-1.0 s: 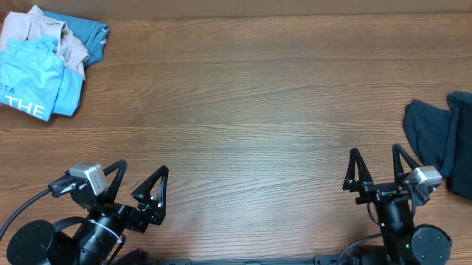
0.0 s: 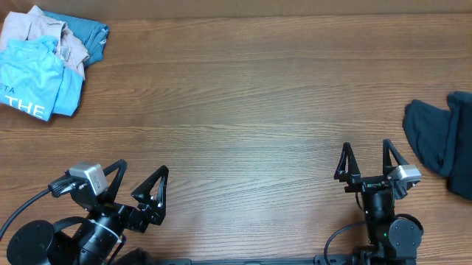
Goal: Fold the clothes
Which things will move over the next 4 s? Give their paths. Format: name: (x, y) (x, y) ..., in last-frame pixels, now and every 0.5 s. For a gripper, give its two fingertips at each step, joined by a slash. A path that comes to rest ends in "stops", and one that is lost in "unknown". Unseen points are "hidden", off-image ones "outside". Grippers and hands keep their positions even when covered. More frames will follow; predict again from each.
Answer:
robot's left gripper: (125, 162)/(162, 166) (125, 162)/(162, 166) (125, 162)/(161, 166) (133, 161)/(172, 168) (137, 162)/(173, 163) (148, 150)/(186, 163) (140, 152)/(179, 161) stops
robot's right gripper: (345, 143)/(383, 140) (340, 148)/(376, 148) stops

